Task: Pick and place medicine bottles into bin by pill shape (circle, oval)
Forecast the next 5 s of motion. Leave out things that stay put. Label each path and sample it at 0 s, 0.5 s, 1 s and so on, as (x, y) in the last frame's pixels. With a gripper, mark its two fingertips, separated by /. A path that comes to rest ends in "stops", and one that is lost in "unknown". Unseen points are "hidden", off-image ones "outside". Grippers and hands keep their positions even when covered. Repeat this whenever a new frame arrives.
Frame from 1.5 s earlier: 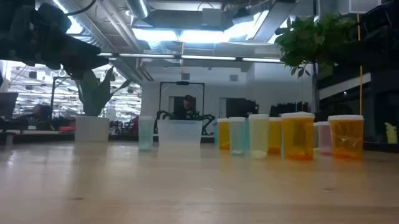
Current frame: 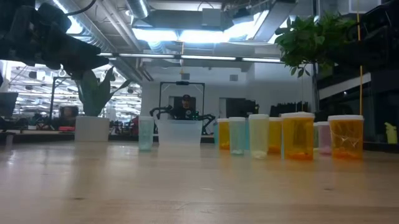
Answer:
robot's right gripper: (331, 50)/(325, 53) (331, 50)/(325, 53) (331, 50)/(325, 53) (331, 50)/(325, 53) (331, 50)/(325, 53) (330, 40)/(324, 44) (317, 29)/(314, 33) (304, 14)/(303, 17) (307, 58)/(309, 60) (318, 66)/(317, 68) (328, 81)/(331, 87)

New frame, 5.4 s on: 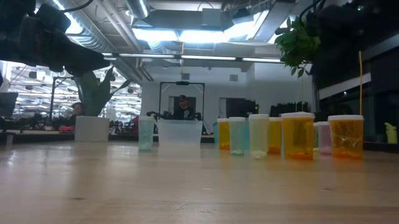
small pale yellow pill bottle: (311, 138) (311, 138) (311, 138) (311, 138) (311, 138) (311, 138) (311, 138) (311, 138) (294, 105) (246, 71) (233, 106)
robot's right gripper: (312, 75)/(318, 84) (313, 111)/(325, 112) (311, 120)/(325, 119) (310, 120)/(323, 119) (310, 120)/(323, 119) (308, 122)/(321, 122) (308, 129)/(321, 127) (310, 129)/(317, 128) (290, 92)/(294, 93) (245, 68)/(250, 69) (231, 102)/(235, 102)

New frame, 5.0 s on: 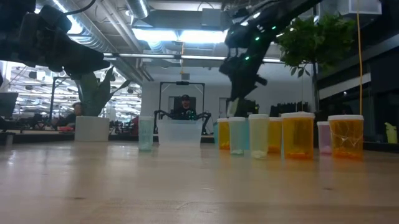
robot's right gripper: (231, 102)/(235, 102) (227, 123)/(232, 123) (228, 126)/(236, 125) (220, 96)/(230, 98) (201, 69)/(204, 76) (204, 59)/(202, 67) (200, 58)/(198, 66) (195, 79)/(189, 86) (161, 112)/(163, 113) (154, 131)/(160, 129) (137, 119)/(144, 118)

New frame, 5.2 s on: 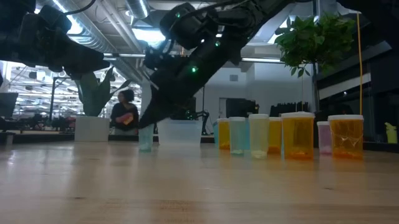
light blue pill bottle: (146, 133) (146, 133) (153, 105) (207, 40) (250, 78) (251, 107) hidden hidden hidden hidden hidden
robot's right gripper: (137, 124)/(145, 123) (138, 123)/(144, 122) (149, 91)/(153, 93) (207, 31)/(209, 33) (246, 77)/(250, 78) (245, 108)/(249, 109) (242, 127)/(247, 126) (242, 129)/(249, 128) (243, 112)/(252, 112) (274, 76)/(282, 81) (335, 79)/(345, 83)

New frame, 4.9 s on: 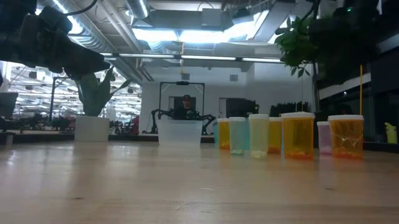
pink pill bottle: (325, 138) (325, 138) (325, 138) (324, 138) (324, 138) (324, 138) (324, 138) (324, 138) (305, 114) (286, 91) (274, 77)
robot's right gripper: (331, 80)/(342, 84) (348, 86)/(357, 88) (370, 119)/(377, 119) (334, 137)/(340, 138) (312, 131)/(318, 131) (312, 130)/(318, 131) (312, 130)/(318, 131) (314, 131)/(319, 132) (315, 131)/(319, 132) (297, 95)/(300, 97) (264, 95)/(268, 96)

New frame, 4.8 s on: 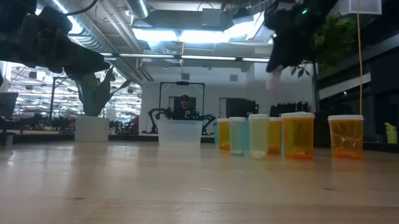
robot's right gripper: (267, 73)/(271, 75) (252, 117)/(257, 117) (253, 129)/(262, 129) (239, 97)/(250, 99) (238, 35)/(239, 47) (254, 62)/(248, 73) (244, 100)/(242, 103) (251, 119)/(245, 119) (238, 125)/(233, 123) (234, 123)/(229, 122) (232, 122)/(230, 122)

